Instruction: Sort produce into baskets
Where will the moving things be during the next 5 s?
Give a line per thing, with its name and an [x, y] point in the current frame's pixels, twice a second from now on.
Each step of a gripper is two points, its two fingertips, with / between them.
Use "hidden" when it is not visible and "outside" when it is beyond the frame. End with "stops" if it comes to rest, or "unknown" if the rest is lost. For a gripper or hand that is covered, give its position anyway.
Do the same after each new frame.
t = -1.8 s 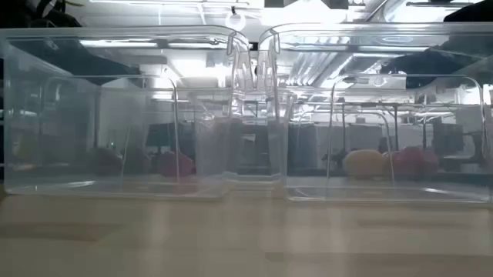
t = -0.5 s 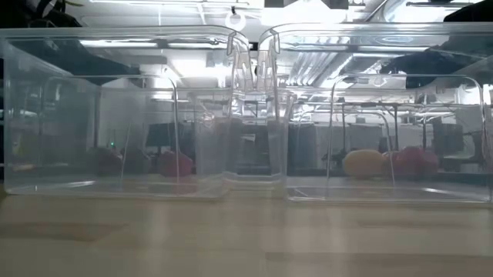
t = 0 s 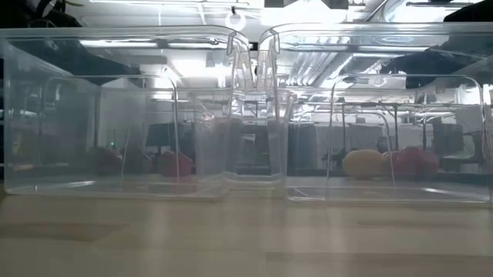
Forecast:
dark purple onion: [104, 162] [104, 162] [104, 162] [104, 162] [104, 162] [104, 162] [105, 161] [109, 152] [137, 104] [205, 53] [218, 51]
robot's left gripper: [130, 72]/[130, 72] [123, 9]/[123, 9] [161, 3]/[162, 1] [129, 74]/[142, 75] [121, 117]/[129, 118] [96, 136]/[104, 140] [94, 145]/[96, 151] [92, 156]/[93, 163] [133, 103]/[145, 101] [213, 64]/[223, 53] [229, 74]/[241, 59]

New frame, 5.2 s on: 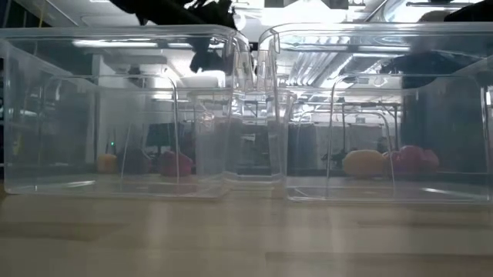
dark purple onion: [223, 51] [250, 161] [230, 162] stops
yellow potato: [365, 164] [365, 164] [365, 164] [365, 164] [365, 164] [365, 164] [365, 164] [365, 164] [365, 164] [344, 78] [360, 29]
robot's left gripper: [236, 71]/[250, 53] [230, 48]/[246, 27] [221, 12]/outside outside [191, 19]/outside [173, 40]/[185, 12] [173, 39]/[184, 9] [174, 39]/[186, 8] [173, 40]/[187, 11] [176, 38]/[190, 13] [184, 28]/[197, 5]
robot's right gripper: [393, 65]/[393, 65] [388, 69]/[388, 69] [385, 35]/[385, 35] outside [320, 5]/[320, 5] [337, 78]/[350, 81] [345, 124]/[359, 125] [367, 158]/[369, 155] [369, 164]/[371, 161] [341, 75]/[346, 85] [369, 8]/[375, 31]

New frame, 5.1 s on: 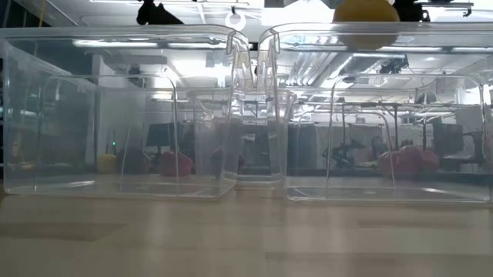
yellow potato: [366, 22] [376, 70] [384, 149] [379, 159] [384, 161] [384, 162] [382, 162] [381, 162] [381, 162] [378, 160] [373, 158]
yellow potato: hidden hidden hidden hidden hidden hidden hidden hidden [401, 2] [414, 51] [434, 133]
robot's left gripper: [185, 28]/[197, 5] [185, 27]/[197, 4] [185, 27]/[197, 4] [185, 26]/[198, 3] [185, 26]/[198, 3] [186, 25]/[199, 2] [189, 19]/outside [189, 16]/outside [187, 17]/outside [187, 19]/outside [189, 18]/outside
robot's right gripper: [367, 8]/[375, 33] [376, 23]/[391, 53] outside/[414, 17] outside outside outside outside outside outside/[444, 19] outside/[383, 21] [369, 2]/[386, 42]

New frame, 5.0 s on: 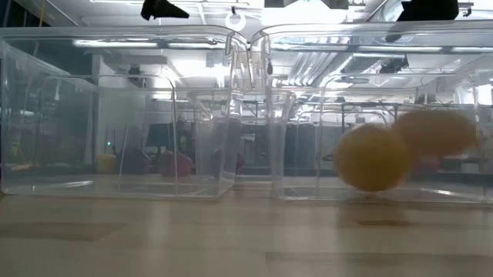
yellow potato: [373, 158] [327, 159] stops
yellow potato: [434, 133] [388, 167] [379, 169] stops
red bell pepper: [175, 164] [175, 164] [175, 164] [170, 119] [166, 74] [155, 29] [127, 30] [114, 96] [96, 158] stops
robot's left gripper: [189, 18]/outside [159, 84]/[180, 78] [162, 144]/[180, 139] [160, 161]/[177, 162] [161, 125]/[171, 124] [145, 31]/[148, 10] [131, 22]/outside [127, 38]/outside [160, 47]/[169, 24] [161, 52]/[173, 40] [174, 45]/[191, 31]
robot's right gripper: [369, 2]/[386, 42] outside/[362, 31] [335, 4]/[356, 36] [331, 8]/[354, 39] [330, 13]/[354, 40] [329, 31]/[352, 46] [331, 37]/[354, 52] [330, 29]/[351, 53] [364, 104]/[396, 102] [397, 154]/[434, 147] [401, 175]/[433, 171]

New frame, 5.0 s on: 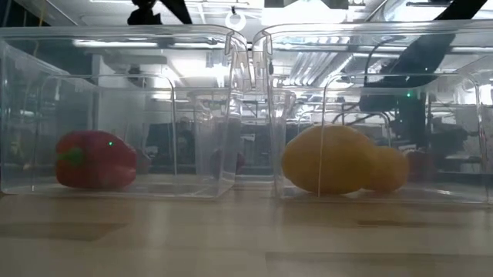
red bell pepper: [96, 159] [96, 159] [96, 159] [90, 160] [82, 160] stops
red bell pepper: [414, 163] [350, 83] [257, 24] [195, 70] [168, 154] [193, 159] stops
robot's left gripper: [174, 45]/[191, 31] [190, 14]/outside [183, 10]/outside outside outside [175, 17]/outside [194, 22]/outside [197, 21]/outside [198, 20]/outside [199, 19]/outside [197, 15]/outside
robot's right gripper: [401, 175]/[433, 171] [335, 83]/[352, 97] [234, 1]/[244, 39] outside/[197, 41] outside/[228, 25] [312, 93]/[331, 93] [362, 123]/[390, 121] [372, 146]/[393, 139] [393, 158]/[404, 147] [402, 169]/[407, 158] [384, 141]/[392, 132]

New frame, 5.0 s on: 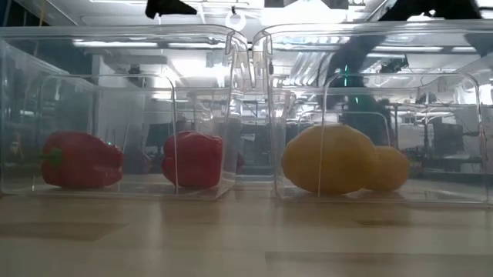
red bell pepper: hidden hidden [196, 1] [159, 75] [122, 148] stops
robot's left gripper: [197, 15]/outside [193, 18]/outside outside outside outside outside outside outside outside outside outside
robot's right gripper: [384, 141]/[392, 132] [296, 64]/[307, 78] outside/[221, 36] outside/[190, 26] outside outside outside outside outside outside outside

